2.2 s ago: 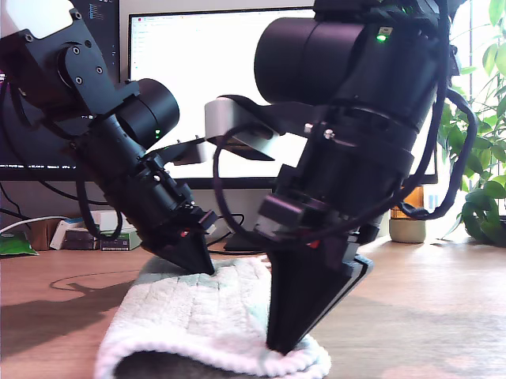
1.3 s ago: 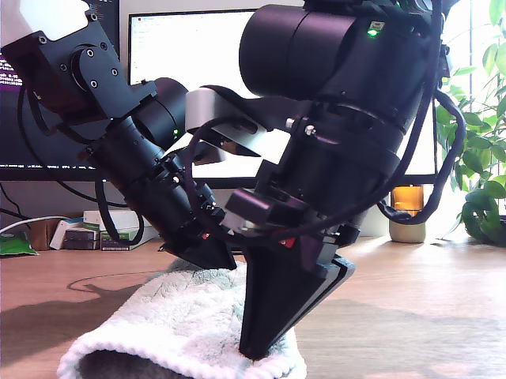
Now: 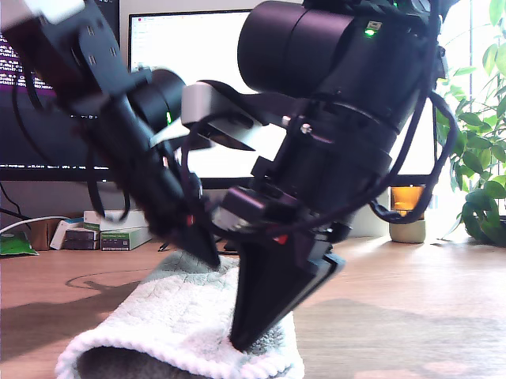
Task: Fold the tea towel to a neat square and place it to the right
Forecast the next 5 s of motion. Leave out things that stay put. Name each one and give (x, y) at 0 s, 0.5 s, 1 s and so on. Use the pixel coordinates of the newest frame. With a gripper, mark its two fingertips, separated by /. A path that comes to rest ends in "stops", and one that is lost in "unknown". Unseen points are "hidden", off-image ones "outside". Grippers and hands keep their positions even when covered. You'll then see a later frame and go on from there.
left gripper: (215, 268)/(218, 263) (200, 224)/(204, 219) (182, 169)/(186, 164) (131, 174)/(135, 169) (110, 205)/(115, 198) (101, 238)/(108, 228) (77, 282)/(91, 257) (40, 347)/(70, 294) (23, 377)/(84, 324) (79, 377)/(140, 316) (88, 347)/(107, 310)
right gripper: (241, 351)/(232, 341) (247, 289)/(239, 280) (254, 211)/(247, 204) (293, 218)/(286, 210) (311, 244)/(304, 234) (321, 269)/(311, 256) (331, 316)/(319, 279) (319, 361)/(308, 303) (307, 367)/(298, 306) (307, 366)/(298, 305) (290, 344)/(286, 287)

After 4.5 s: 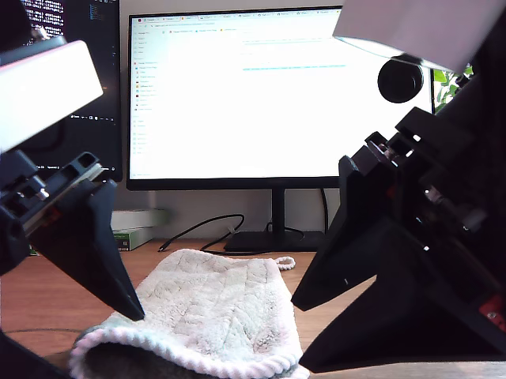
pale fluffy tea towel: (202, 317) (198, 314) (201, 300) (202, 290) (202, 285) (203, 283) (201, 287) (198, 290) (197, 294) (193, 302) (188, 306)
left gripper: (79, 377)/(140, 316) (88, 347)/(107, 310) (119, 300)/(117, 267) (142, 272)/(134, 231) (150, 264)/(138, 215) (151, 259)/(139, 209) (144, 267)/(134, 216) (139, 271)/(130, 220) (129, 283)/(138, 224) (100, 311)/(141, 238) (70, 323)/(120, 251)
right gripper: (307, 366)/(298, 305) (290, 344)/(286, 287) (261, 305)/(264, 257) (235, 312)/(253, 255) (231, 338)/(257, 274) (242, 333)/(261, 281) (239, 325)/(257, 281) (234, 314)/(251, 277) (231, 307)/(246, 272) (231, 312)/(247, 276) (229, 313)/(245, 277)

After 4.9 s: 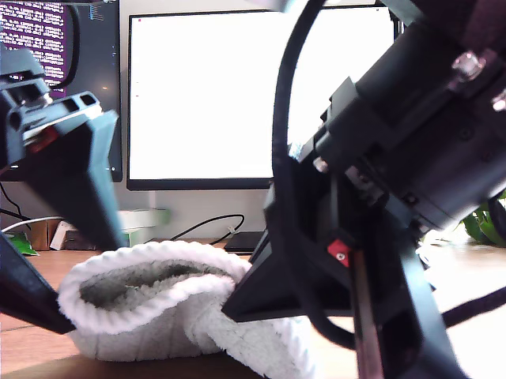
pale fluffy tea towel: (188, 308) (188, 301) (188, 293) (188, 286) (190, 251) (191, 218) (186, 222) (180, 226) (185, 226) (189, 226) (193, 227)
left gripper: (70, 328)/(123, 253) (71, 303)/(108, 244) (72, 277)/(93, 235) (73, 252)/(78, 226) (84, 195)/(89, 178) (71, 98)/(74, 84) (58, 114)/(65, 97) (46, 130)/(55, 111) (28, 162)/(61, 115) (11, 194)/(68, 120) (36, 201)/(81, 121)
right gripper: (229, 315)/(245, 278) (229, 306)/(244, 271) (230, 297)/(242, 264) (230, 287)/(241, 257) (230, 211)/(236, 191) (236, 192)/(241, 172) (237, 170)/(241, 152) (237, 148)/(240, 131) (240, 148)/(243, 131) (243, 148)/(246, 131) (245, 148)/(247, 131)

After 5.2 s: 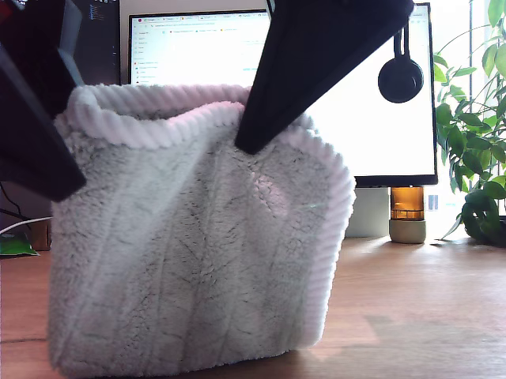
pale fluffy tea towel: (193, 227) (194, 227) (196, 228) (172, 215) (159, 229) (145, 243) (146, 265) (147, 286) (151, 302) (154, 316) (153, 317)
left gripper: (73, 189)/(92, 120) (125, 174)/(123, 115) (127, 188)/(121, 130) (89, 123)/(90, 96) (84, 129)/(86, 109) (78, 136)/(82, 122) (87, 173)/(91, 161) (96, 211)/(100, 201) (103, 248)/(107, 238) (108, 282)/(113, 273) (108, 287)/(113, 277)
right gripper: (245, 148)/(247, 131) (245, 148)/(247, 131) (248, 151)/(251, 133) (237, 146)/(240, 130) (218, 163)/(222, 148) (199, 180)/(203, 166) (198, 201)/(201, 189) (197, 223)/(199, 212) (195, 246)/(198, 237) (194, 268)/(196, 258) (196, 262)/(197, 253)

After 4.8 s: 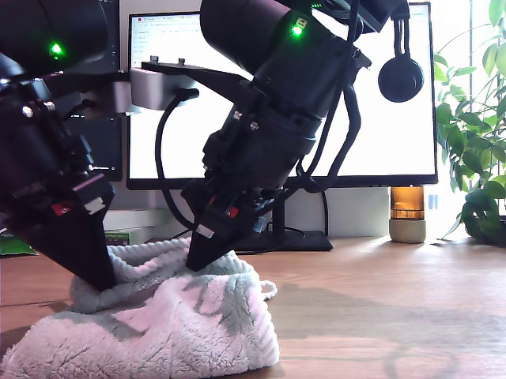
left gripper: (109, 288)/(115, 279) (106, 285)/(111, 276) (103, 282)/(109, 273) (105, 280)/(111, 272) (110, 278)/(114, 268) (114, 247)/(119, 238) (121, 231)/(128, 224) (133, 264)/(141, 257) (140, 302)/(147, 295) (142, 295)/(149, 287) (149, 233)/(155, 227)
right gripper: (192, 269)/(195, 260) (203, 250)/(200, 242) (207, 240)/(201, 233) (192, 270)/(186, 263) (191, 301)/(187, 293) (191, 301)/(187, 293) (192, 301)/(189, 294) (199, 295)/(195, 288) (206, 290)/(200, 284) (204, 299)/(200, 292) (205, 277)/(200, 270)

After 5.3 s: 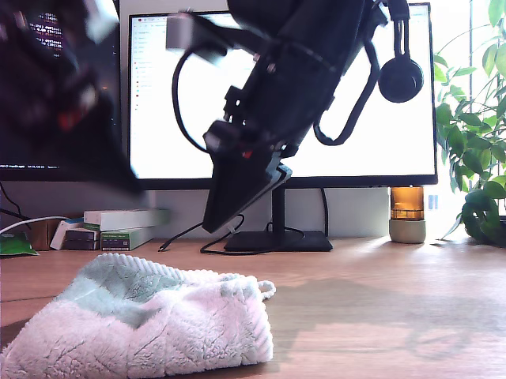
pale fluffy tea towel: (148, 320) (148, 320) (149, 321) (222, 312) (295, 304) (368, 296) (437, 289) (504, 283) (504, 279) (504, 279) hidden
left gripper: (137, 197)/(142, 190) (103, 167)/(108, 159) (99, 162)/(104, 155) (100, 158)/(105, 151) (102, 154)/(106, 147) (103, 150)/(108, 143) (105, 147)/(109, 141) (106, 145)/(111, 139) (108, 145)/(112, 139) (109, 143)/(114, 136) (117, 139)/(122, 132)
right gripper: (210, 232)/(203, 226) (147, 225)/(140, 217) (135, 323)/(128, 315) (209, 313)/(202, 306) (282, 303)/(276, 296) (357, 293)/(351, 288) (437, 288)/(430, 283) (504, 282)/(504, 277) outside outside outside

